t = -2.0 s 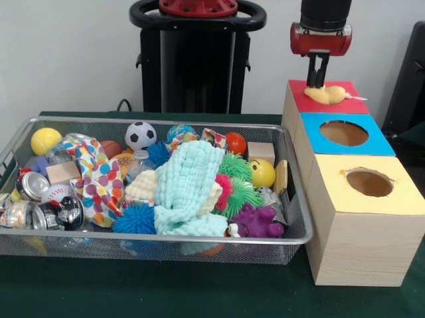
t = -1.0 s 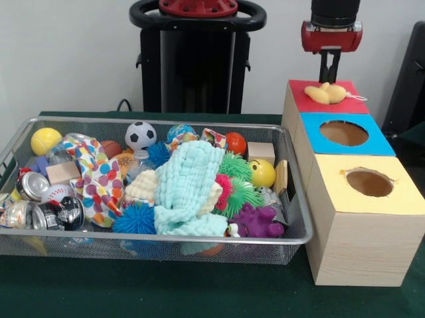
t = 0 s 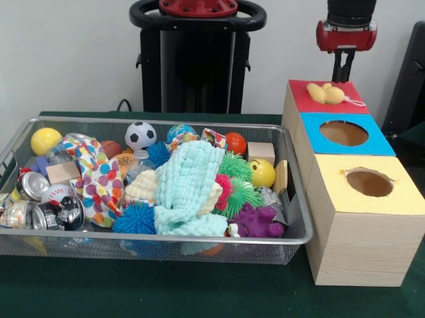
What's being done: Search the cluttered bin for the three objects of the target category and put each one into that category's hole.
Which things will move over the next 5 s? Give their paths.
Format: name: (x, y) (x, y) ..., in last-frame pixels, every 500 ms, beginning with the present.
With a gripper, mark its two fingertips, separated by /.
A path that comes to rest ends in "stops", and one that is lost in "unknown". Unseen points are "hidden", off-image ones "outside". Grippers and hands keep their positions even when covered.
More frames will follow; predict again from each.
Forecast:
gripper: (335, 81)/(335, 81) (333, 78)/(333, 78) (330, 78)/(330, 78) (331, 79)/(331, 79) (331, 79)/(331, 79) (329, 80)/(329, 80) (329, 80)/(329, 80) (329, 82)/(329, 82) (327, 84)/(327, 84) (322, 91)/(322, 91) (322, 94)/(322, 94)

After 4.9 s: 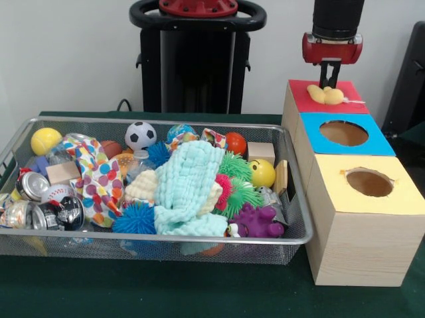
gripper: (322, 94)/(322, 94) (320, 94)/(320, 94) (318, 88)/(318, 88) (316, 86)/(316, 86) (316, 86)/(316, 86) (317, 83)/(317, 83) (320, 74)/(320, 74) (322, 69)/(322, 69) (322, 71)/(322, 71) (329, 74)/(329, 74) (343, 83)/(343, 83)

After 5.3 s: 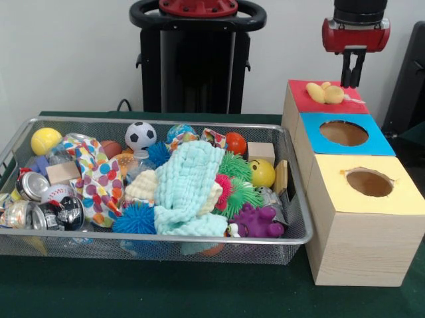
gripper: (344, 87)/(344, 87) (345, 91)/(345, 91) (339, 94)/(339, 94) (336, 96)/(336, 96) (333, 95)/(333, 95) (326, 96)/(326, 96) (319, 95)/(319, 95) (316, 93)/(316, 93) (320, 93)/(320, 93) (322, 99)/(322, 99) (319, 106)/(319, 106)

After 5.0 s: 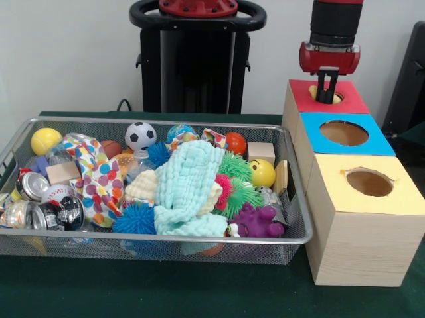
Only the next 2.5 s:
gripper: (318, 106)/(318, 106) (316, 110)/(316, 110) (314, 113)/(314, 113) (322, 99)/(322, 99) (337, 53)/(337, 53) (348, 32)/(348, 32)

